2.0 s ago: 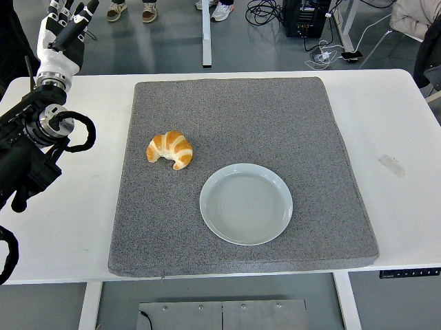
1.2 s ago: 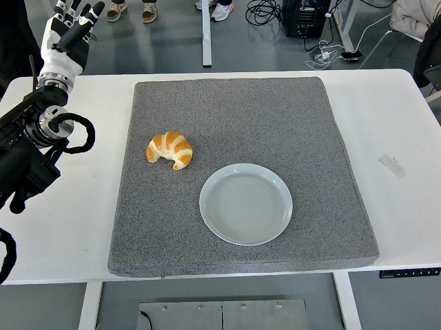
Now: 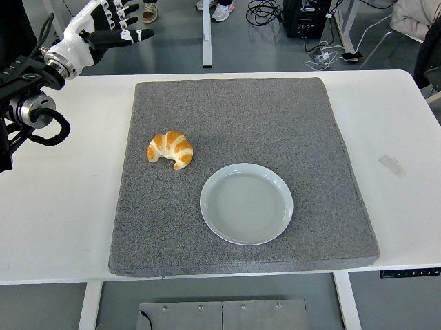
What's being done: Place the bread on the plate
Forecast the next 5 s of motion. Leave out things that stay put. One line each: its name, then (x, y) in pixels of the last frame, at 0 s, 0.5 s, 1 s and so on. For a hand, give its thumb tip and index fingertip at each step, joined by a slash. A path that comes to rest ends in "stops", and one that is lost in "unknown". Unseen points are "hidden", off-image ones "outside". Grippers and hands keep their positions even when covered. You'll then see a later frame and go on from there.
white and black robot hand: (153, 33)/(137, 19) (175, 107)/(180, 49) (163, 135)/(176, 77) (151, 152)/(179, 97) (149, 158)/(183, 106) (156, 163)/(189, 114) (163, 164)/(196, 116) (168, 165)/(200, 117) (173, 164)/(199, 127) (174, 163)/(194, 140) (172, 158)/(189, 141)

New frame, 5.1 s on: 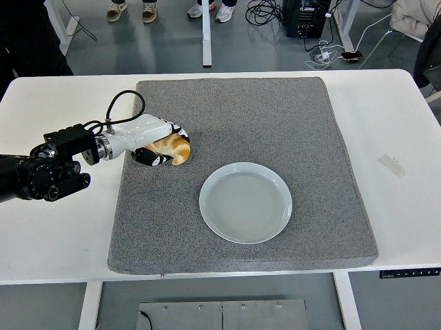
golden croissant: (167, 144) (162, 101) (152, 63) (195, 78) (230, 118) (254, 170) (243, 188) (238, 198) stops
white and black robot hand: (172, 157)/(189, 141) (166, 114)/(184, 96) (159, 77)/(176, 56) (199, 93)/(220, 72) (232, 132)/(258, 115) (252, 180)/(280, 168) (240, 196)/(269, 186) (235, 205)/(262, 196) (232, 205)/(259, 196) (233, 208)/(260, 199) (234, 208)/(267, 193)

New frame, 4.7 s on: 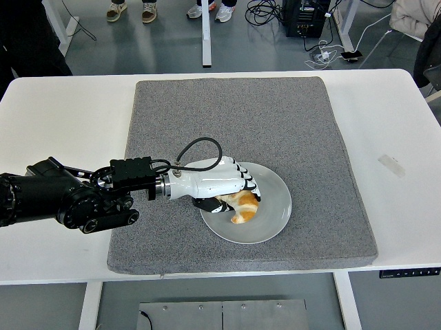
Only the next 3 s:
white and black robot hand: (234, 209)/(260, 200) (235, 208)/(271, 189) (220, 206)/(268, 174) (228, 152)/(262, 101) (205, 93)/(206, 49) (173, 45)/(147, 16) (141, 36)/(119, 25)

